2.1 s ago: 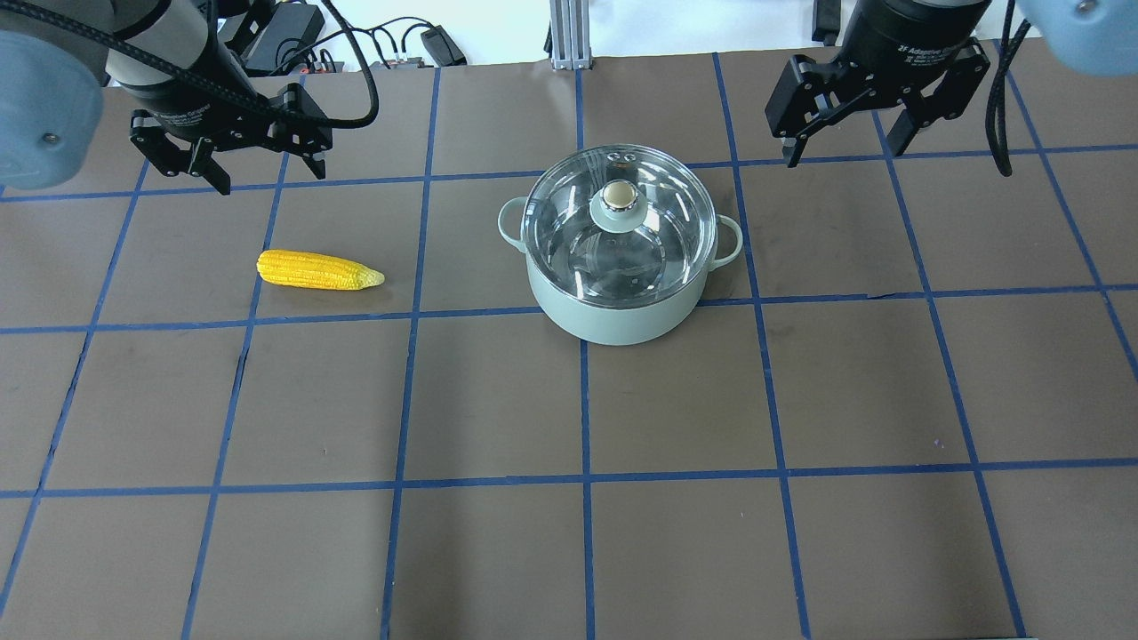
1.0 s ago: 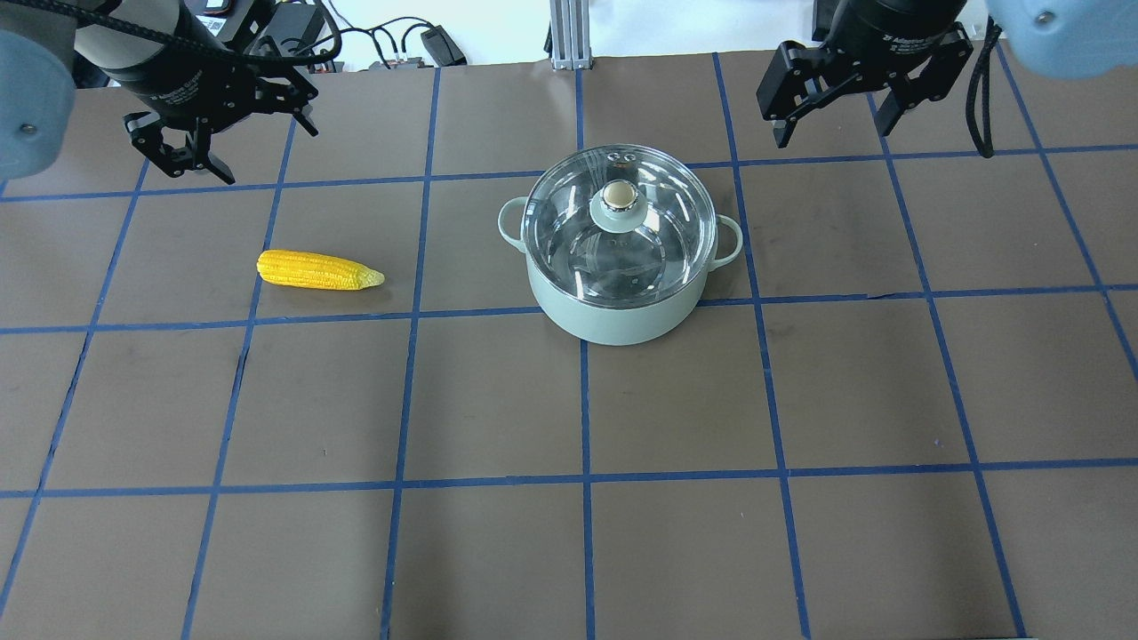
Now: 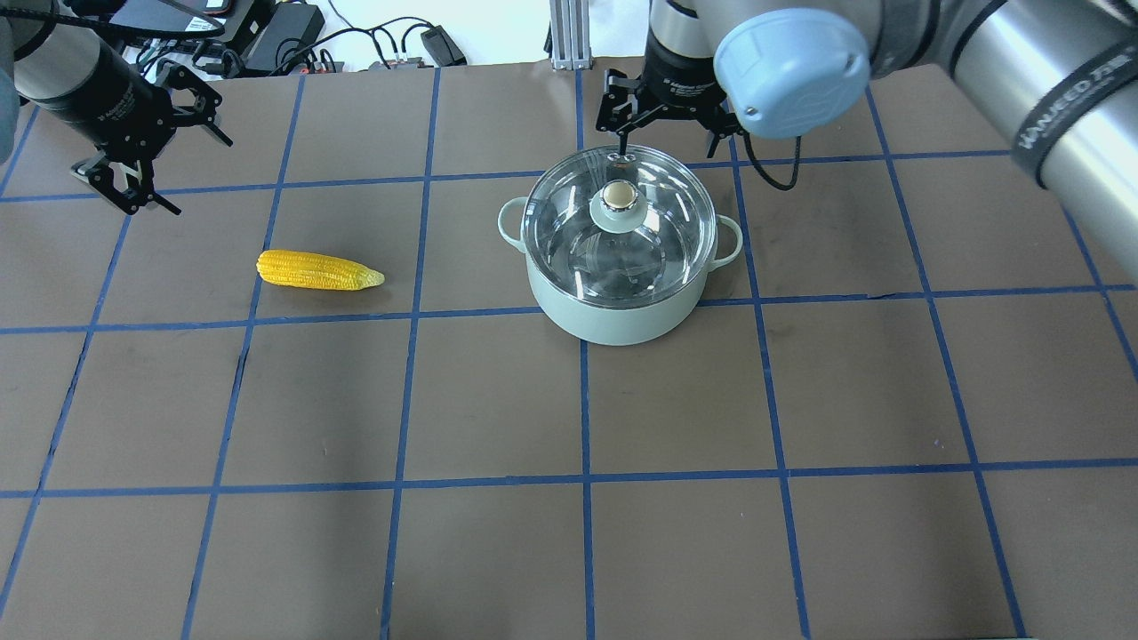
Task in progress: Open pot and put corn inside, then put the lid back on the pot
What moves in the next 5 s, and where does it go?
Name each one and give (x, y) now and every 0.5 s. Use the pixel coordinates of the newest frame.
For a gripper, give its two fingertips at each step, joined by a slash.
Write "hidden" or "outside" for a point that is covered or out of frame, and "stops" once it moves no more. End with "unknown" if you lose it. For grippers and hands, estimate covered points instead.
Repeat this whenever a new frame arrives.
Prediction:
yellow corn cob: (318, 270) (318, 270) (318, 270) (318, 270) (318, 270) (320, 271) (319, 265) (341, 231) (406, 179) (508, 142) (588, 153)
glass pot lid with knob: (619, 224) (619, 224) (619, 224) (618, 223) (615, 222) (622, 212) (711, 180) (858, 150) (933, 148) (957, 148) (957, 148)
robot's left gripper: (193, 220)/(231, 159) (230, 253)/(262, 198) (254, 278)/(281, 229) (269, 282)/(290, 235) (277, 285)/(295, 239) (283, 290)/(301, 246) (293, 279)/(302, 257) (284, 247)/(293, 223) (355, 194)/(360, 172) (454, 151)/(458, 127) (554, 168)/(557, 143)
robot's right gripper: (605, 159)/(680, 165) (596, 182)/(667, 191) (583, 192)/(654, 201) (580, 199)/(646, 207) (594, 203)/(631, 207) (595, 187)/(634, 192) (670, 153)/(714, 155) (873, 119)/(922, 111) (935, 123)/(982, 113) stops

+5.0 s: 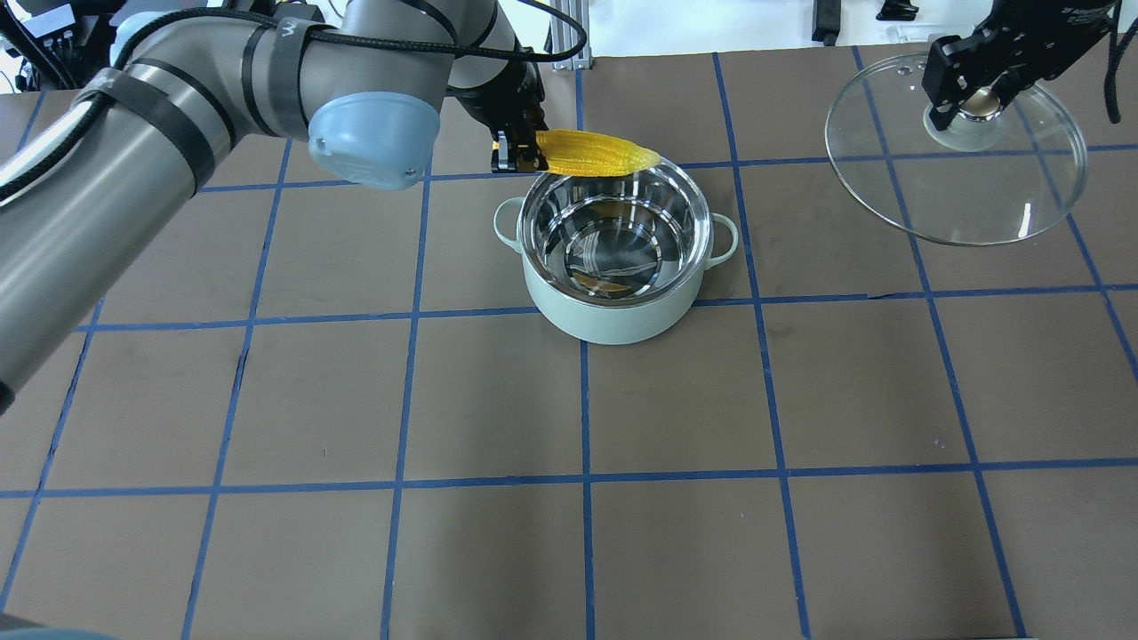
yellow corn cob: (590, 153) (618, 175) (630, 194) (626, 209) (615, 231) stops
glass pot lid with knob: (957, 148) (955, 149) (954, 151) (950, 150) (945, 148) (901, 138) (803, 135) (737, 157) (675, 181) (613, 205) (612, 211)
robot's left gripper: (556, 168)/(558, 143) (572, 193)/(574, 171) (586, 211)/(587, 190) (594, 223)/(594, 186) (602, 215)/(605, 151) (565, 195)/(605, 136) (428, 144)/(491, 106) (286, 119)/(367, 107) (218, 108)/(310, 107) (259, 122)/(346, 116) (283, 139)/(365, 131)
robot's right gripper: (934, 126)/(981, 117) (934, 127)/(980, 118) (934, 128)/(980, 118) (927, 127)/(974, 117) (924, 124)/(970, 115) (885, 112)/(933, 107) (800, 109)/(846, 107) (649, 133)/(690, 138) (601, 165)/(640, 173) (590, 182)/(628, 190) (594, 190)/(632, 198)

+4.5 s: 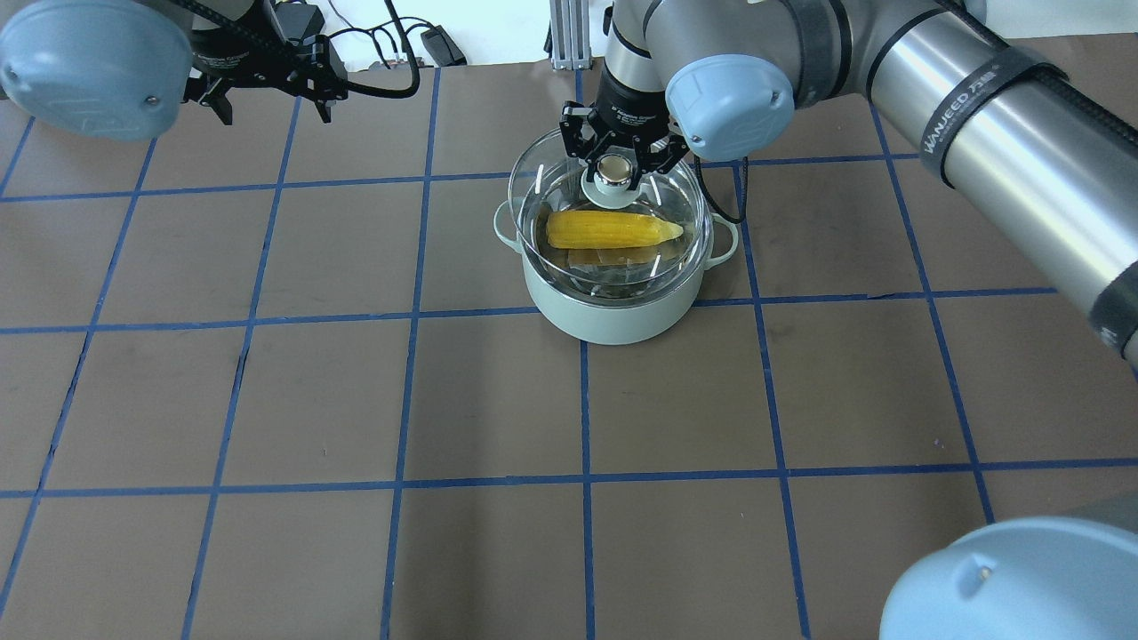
robot's left gripper: (262, 123)/(348, 117) (283, 139)/(365, 131) (287, 141)/(368, 133) (288, 143)/(369, 135) (290, 144)/(372, 136) (288, 143)/(370, 135) (287, 147)/(369, 139) (282, 156)/(366, 149) (273, 172)/(360, 165) stops
robot's right gripper: (590, 183)/(628, 190) (594, 190)/(632, 198) (598, 191)/(636, 198) (597, 195)/(637, 203) (587, 186)/(648, 198) (633, 155)/(713, 163) (813, 139)/(908, 135) (821, 143)/(920, 139) (812, 146)/(911, 143) stops

